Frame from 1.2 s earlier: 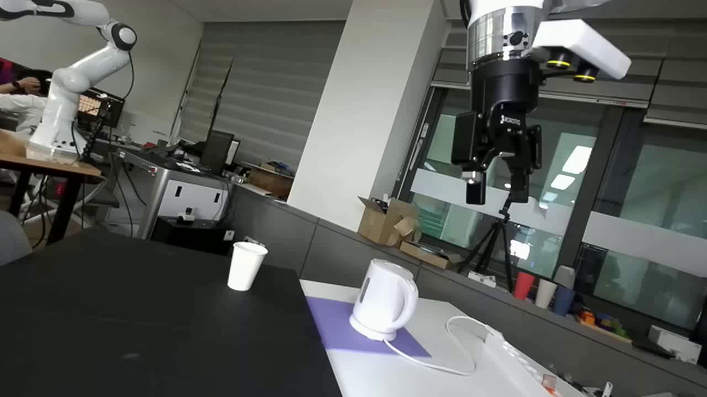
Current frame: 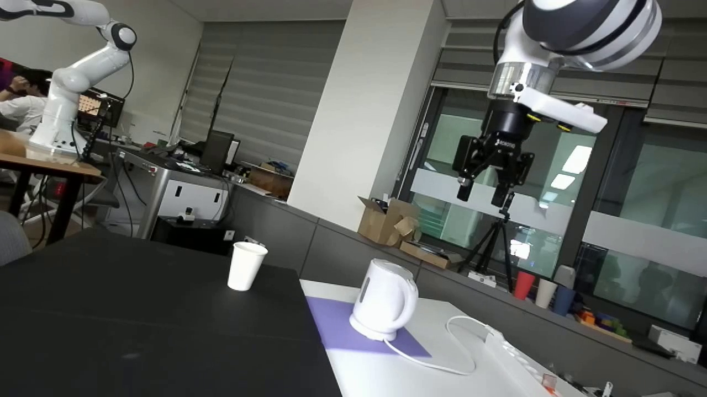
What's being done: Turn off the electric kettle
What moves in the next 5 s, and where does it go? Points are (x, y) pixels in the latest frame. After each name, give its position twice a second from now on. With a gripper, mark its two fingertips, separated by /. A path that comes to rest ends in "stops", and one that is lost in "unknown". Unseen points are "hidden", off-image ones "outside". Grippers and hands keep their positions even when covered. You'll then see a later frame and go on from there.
gripper: (495, 204)/(463, 199) (476, 221)/(464, 218) (470, 225)/(470, 225) (468, 226)/(468, 226) (452, 247)/(452, 247) (436, 267)/(436, 267) (430, 280)/(430, 280) (427, 285)/(427, 285) (422, 287)/(422, 287) stops

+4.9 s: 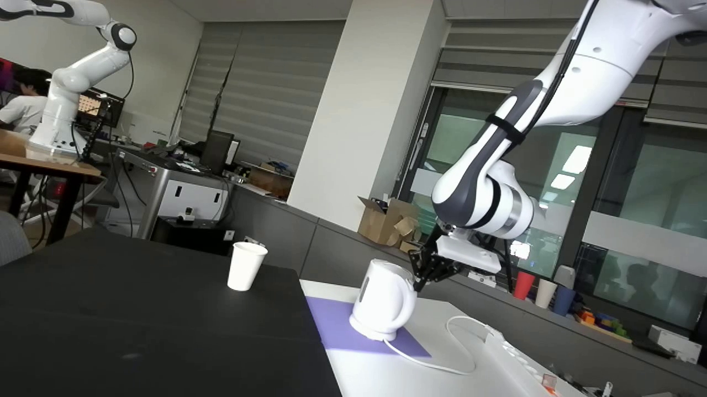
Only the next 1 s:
gripper: (417, 289)/(417, 289) (427, 312)/(427, 312) (428, 303)/(427, 303)

